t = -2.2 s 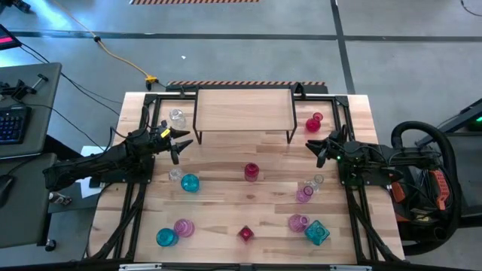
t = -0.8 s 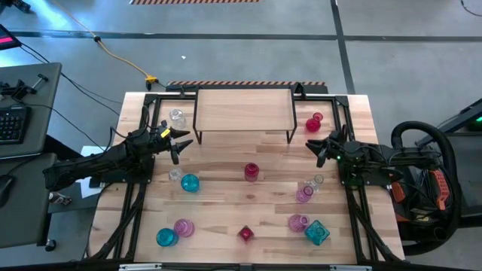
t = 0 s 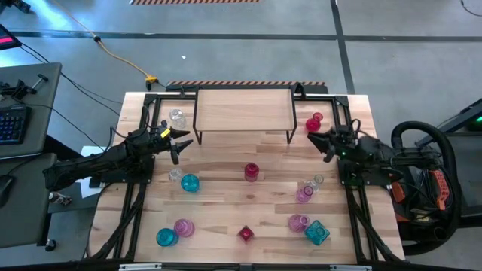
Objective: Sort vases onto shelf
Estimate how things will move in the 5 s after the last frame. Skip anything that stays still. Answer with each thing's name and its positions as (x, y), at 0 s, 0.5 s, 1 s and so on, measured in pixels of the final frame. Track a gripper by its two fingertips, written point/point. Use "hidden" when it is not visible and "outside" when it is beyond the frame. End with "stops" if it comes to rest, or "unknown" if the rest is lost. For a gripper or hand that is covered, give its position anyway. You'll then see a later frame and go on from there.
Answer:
robot's right gripper: (307, 135)/(308, 133) (310, 130)/(310, 127) (291, 128)/(293, 124) (274, 138)/(277, 134) (262, 151)/(265, 148) (256, 160)/(258, 157) (253, 165)/(255, 161) (252, 167)/(254, 164) (252, 167)/(254, 164) (253, 165)/(253, 165) (256, 163)/(256, 163)

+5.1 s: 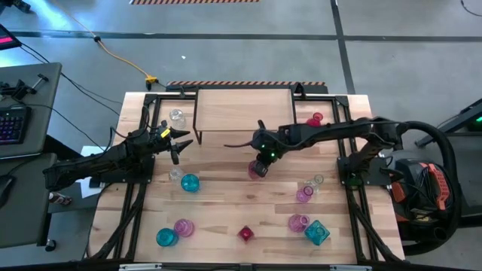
red cylindrical bottle vase: (255, 169) (261, 155) (271, 124) (278, 103) (280, 96) (282, 92) stops
robot's right gripper: (256, 162)/(256, 162) (262, 146)/(262, 146) (272, 119)/(272, 119) (287, 89)/(287, 89) (285, 83)/(285, 83) (286, 83)/(286, 83) (282, 82)/(282, 82) (282, 82)/(282, 82) (281, 82)/(284, 81) stops

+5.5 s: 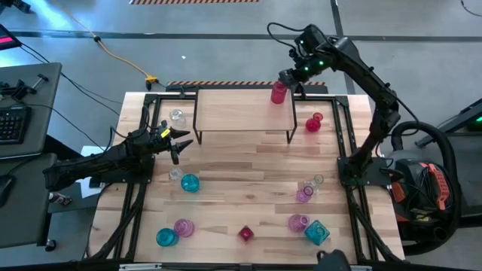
robot's left gripper: (191, 133)/(193, 140) (191, 133)/(193, 140) (191, 133)/(193, 140) (191, 133)/(193, 140) (190, 132)/(193, 138) (190, 130)/(192, 136) (188, 126)/(191, 132) (190, 136)/(189, 142) (189, 136)/(189, 142) (194, 159)/(195, 165) (193, 171)/(195, 177)
robot's right gripper: (285, 84)/(287, 83) (282, 108)/(285, 105) (269, 138)/(270, 134) (282, 153)/(283, 150) (291, 161)/(292, 158) stops

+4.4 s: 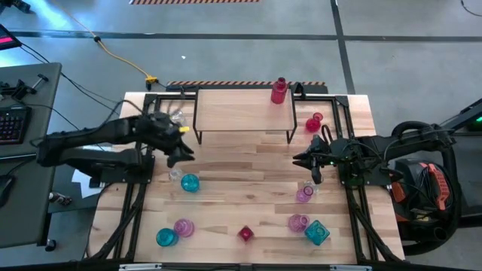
teal cylindrical bottle vase: (190, 183) (190, 183) (190, 183) (190, 183) (190, 183) (193, 185) (196, 187) (197, 187) (198, 186) (200, 180) (202, 158)
robot's left gripper: (194, 154)/(194, 160) (194, 170)/(195, 175) (187, 170)/(189, 176) (186, 173)/(188, 179) (186, 175)/(188, 181) (190, 176)/(192, 182) (191, 177)/(192, 179) (191, 178)/(191, 178) (191, 178)/(191, 178) (194, 172)/(194, 172) (196, 155)/(196, 155)

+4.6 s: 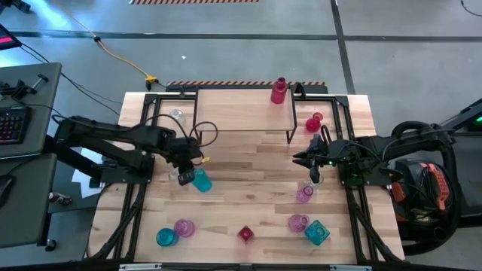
teal cylindrical bottle vase: (200, 179) (202, 153) (205, 127) (207, 99) (210, 81) (210, 85) (210, 91) stops
robot's left gripper: (194, 169)/(194, 169) (196, 149)/(196, 150) (196, 116)/(196, 116) (201, 90)/(201, 91) (202, 69)/(202, 69) (205, 76)/(205, 76) (207, 82)/(207, 83) stops

